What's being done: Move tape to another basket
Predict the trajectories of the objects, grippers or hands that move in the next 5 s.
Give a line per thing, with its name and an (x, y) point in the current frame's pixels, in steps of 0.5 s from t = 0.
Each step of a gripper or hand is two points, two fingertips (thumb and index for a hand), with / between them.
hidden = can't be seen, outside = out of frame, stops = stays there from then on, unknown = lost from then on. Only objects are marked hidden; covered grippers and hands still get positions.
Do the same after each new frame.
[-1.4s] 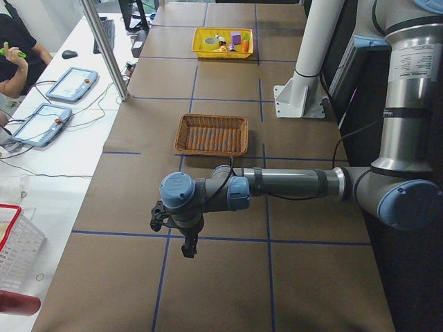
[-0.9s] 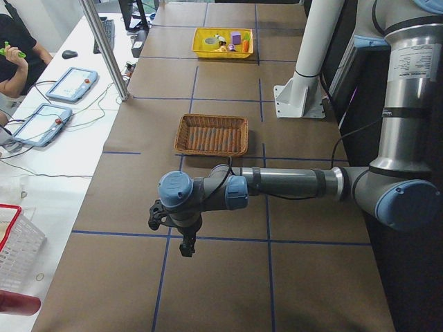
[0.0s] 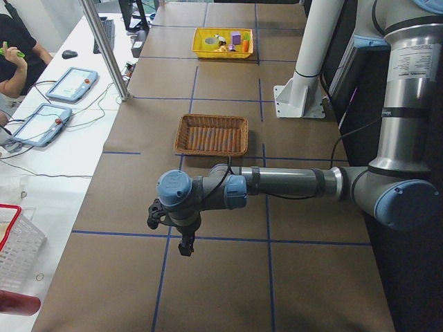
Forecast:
yellow tape roll: (210, 44) (210, 44) (210, 44) (210, 44) (210, 44) (210, 44) (210, 44) (210, 44) (208, 41) (207, 39) (205, 36)
right gripper: outside outside outside outside (203, 10)/(204, 8) (203, 24)/(204, 22) (205, 34)/(206, 31) (208, 41)/(208, 38) (207, 38)/(207, 36) (206, 36)/(206, 34) (204, 33)/(205, 31)

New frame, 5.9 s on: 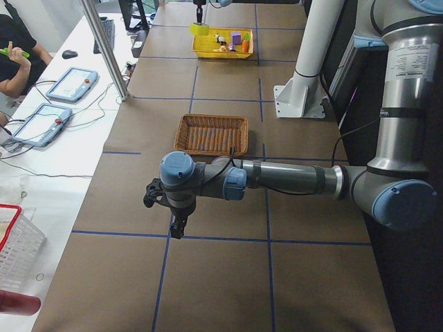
yellow tape roll: (199, 29) (207, 32) (214, 34) (222, 36) (230, 35) (237, 36) (242, 38) (247, 40) (249, 42) stops
left gripper: (175, 239)/(178, 234) (187, 194)/(189, 188) (198, 149)/(199, 142) (209, 107)/(209, 99) (217, 79)/(217, 71) (225, 62)/(225, 53) (233, 57)/(233, 49) (240, 53)/(241, 44) (243, 52)/(243, 43) stops
right gripper: (199, 26)/(200, 24) (207, 28)/(208, 26) (215, 30)/(216, 28) (223, 32)/(224, 29) (231, 30)/(232, 27) (238, 29)/(239, 26) (243, 31)/(244, 28) (248, 32)/(249, 30) (250, 33)/(250, 31) stops

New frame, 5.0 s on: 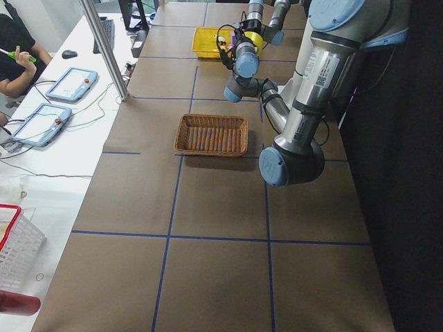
yellow tape roll: (251, 44) (250, 44) (250, 44) (249, 45) (242, 55) (231, 73) (220, 91) (215, 113) (213, 128) (213, 134) (213, 137)
green-handled reacher tool: (11, 55) (11, 55) (11, 55) (11, 55) (13, 51) (17, 46) (21, 40) (28, 38) (25, 41) (13, 45) (5, 47)
left gripper: (245, 52)/(246, 43) (246, 51)/(246, 44) (246, 50)/(246, 47) (245, 51)/(245, 48) (239, 60)/(239, 57) (229, 76)/(229, 72) (219, 92)/(220, 88) (215, 114)/(215, 111) (214, 129)/(215, 125) (216, 135)/(216, 131) (213, 139)/(213, 134)
right gripper: (253, 35)/(253, 33) (252, 36)/(253, 31) (252, 37)/(253, 30) (252, 35)/(253, 28) (242, 34)/(242, 28) (225, 35)/(224, 30) (208, 35)/(207, 33) (205, 29)/(204, 26) (208, 21)/(208, 18) (212, 14)/(212, 11) outside
person's hand: (28, 53)/(18, 46) (28, 53)/(18, 46) (28, 53)/(17, 46) (28, 53)/(17, 46) (29, 53)/(18, 49) (31, 54)/(20, 53) (33, 54)/(22, 58) (35, 55)/(24, 59) (32, 53)/(21, 54) (24, 51)/(14, 47) (15, 49)/(5, 45)

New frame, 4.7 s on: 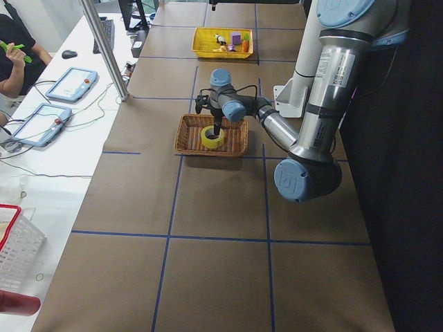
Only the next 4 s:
left gripper: (216, 138)/(217, 133) (209, 145)/(210, 140) (198, 184)/(199, 179) (186, 223)/(188, 219) (187, 238)/(189, 234) (190, 248)/(193, 244) (192, 252)/(194, 248) stops
person's hand: (21, 50)/(12, 44) (12, 48)/(2, 46) (14, 47)/(2, 47) (15, 46)/(1, 48) (16, 46)/(2, 45) (17, 46)/(3, 41) (17, 46)/(3, 39) (17, 46)/(3, 40) (16, 47)/(2, 43)

